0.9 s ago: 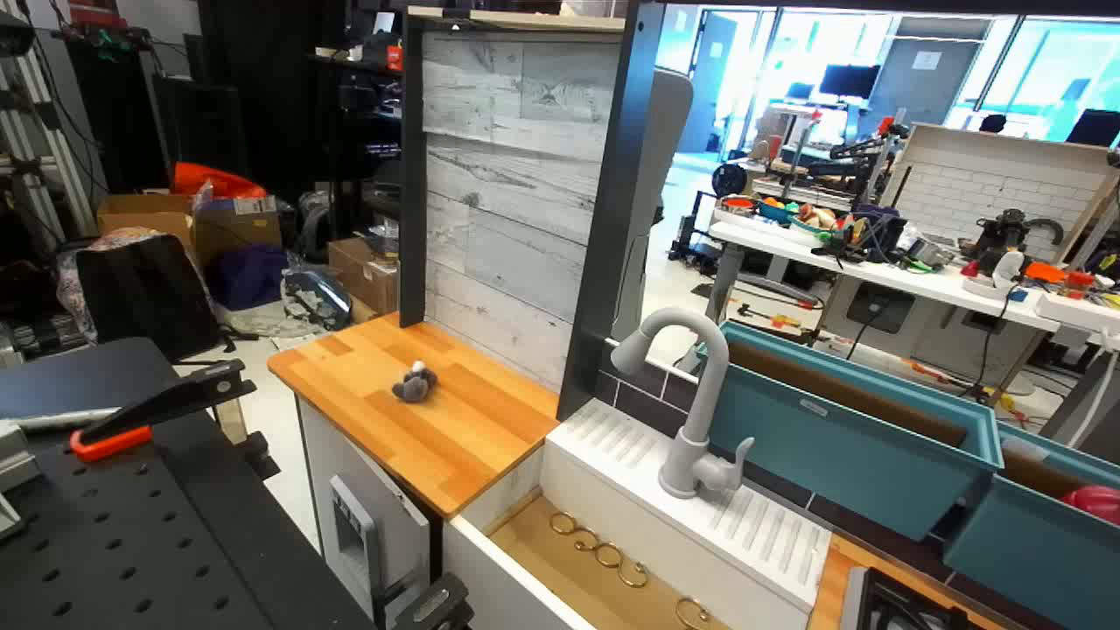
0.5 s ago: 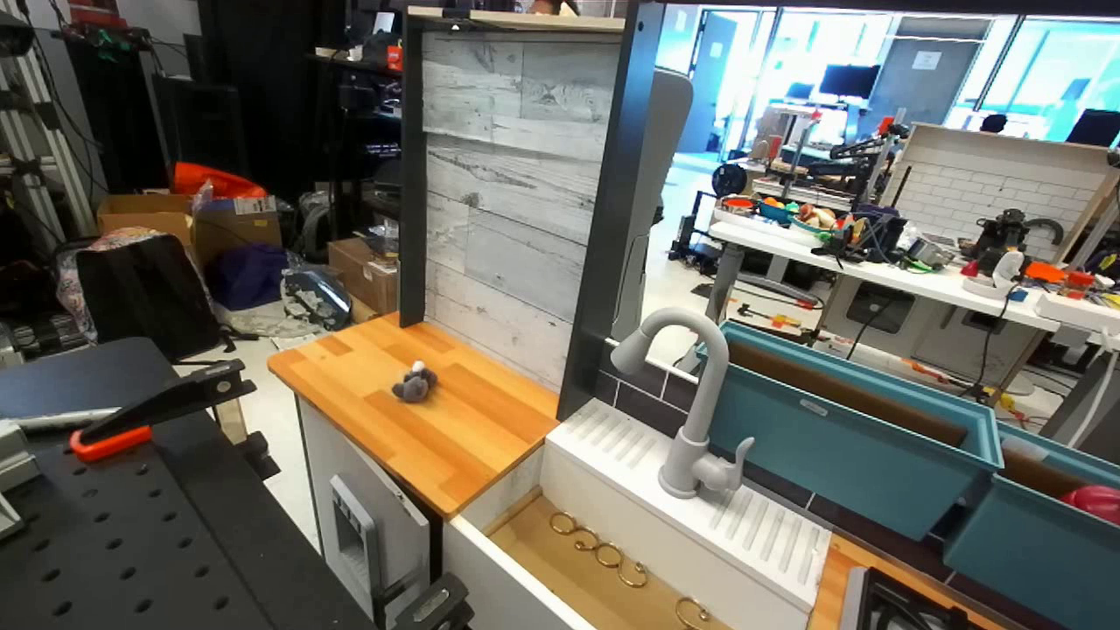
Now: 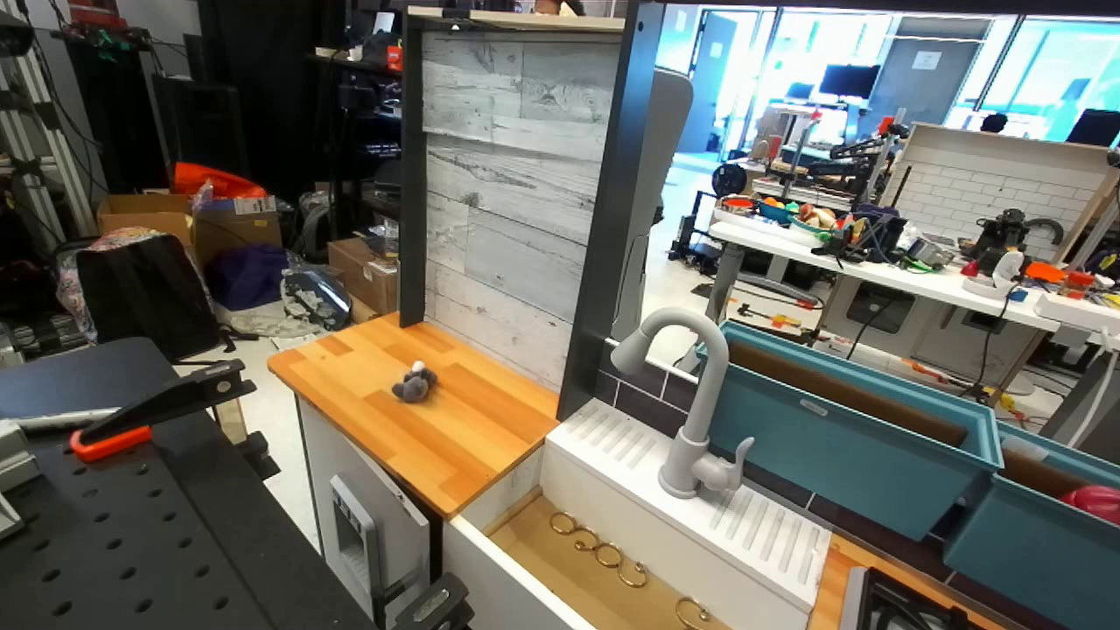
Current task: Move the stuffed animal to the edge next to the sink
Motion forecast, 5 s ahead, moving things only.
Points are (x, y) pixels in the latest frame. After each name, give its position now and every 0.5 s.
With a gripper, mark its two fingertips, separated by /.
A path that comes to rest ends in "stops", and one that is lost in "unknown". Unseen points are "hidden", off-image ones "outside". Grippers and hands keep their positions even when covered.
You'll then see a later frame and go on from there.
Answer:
gray stuffed animal: (415, 383) (415, 383) (415, 383) (415, 383) (415, 383) (415, 383) (415, 383) (415, 382) (416, 379) (417, 370) (418, 352)
gripper: outside (298, 64)/(225, 37) (439, 236)/(374, 217) (459, 334)/(397, 318) (442, 377)/(383, 363) (436, 398)/(373, 386) (425, 388)/(366, 373) (429, 380)/(382, 368) (429, 380)/(415, 376) (422, 366)/(416, 364) (427, 350)/(421, 347)

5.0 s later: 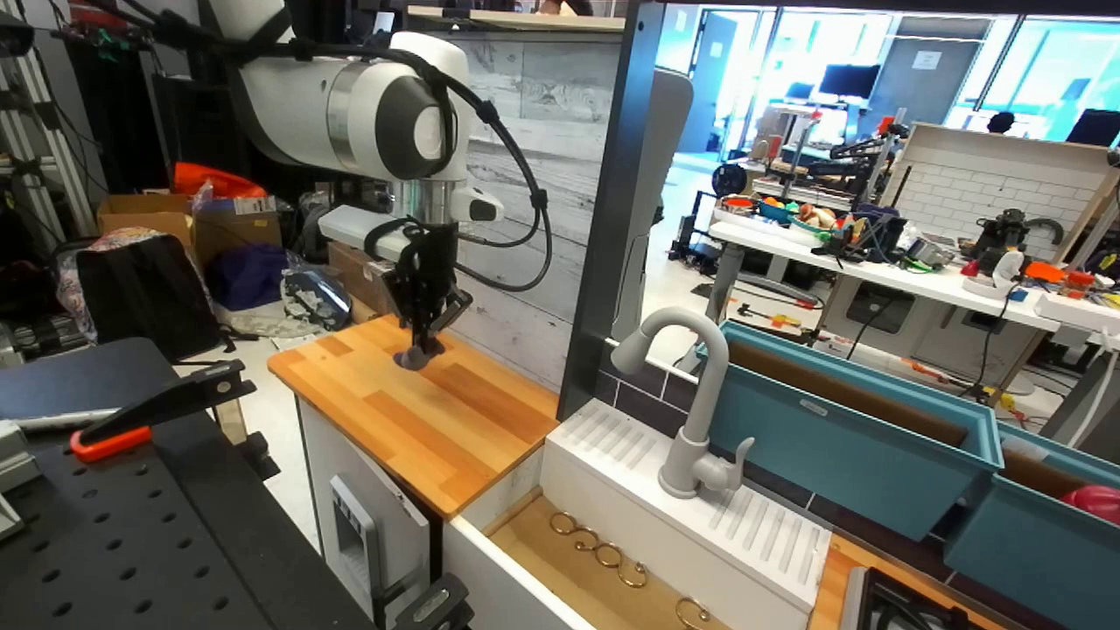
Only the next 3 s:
gray stuffed animal: (418, 352) (457, 370) (492, 409) (489, 425) (487, 441) (481, 436) (479, 434)
gripper: (427, 350)/(421, 347) (464, 367)/(459, 364) (499, 406)/(494, 402) (502, 451)/(498, 446) (497, 441)/(490, 433) (487, 437)/(456, 411) (437, 392)/(398, 363)

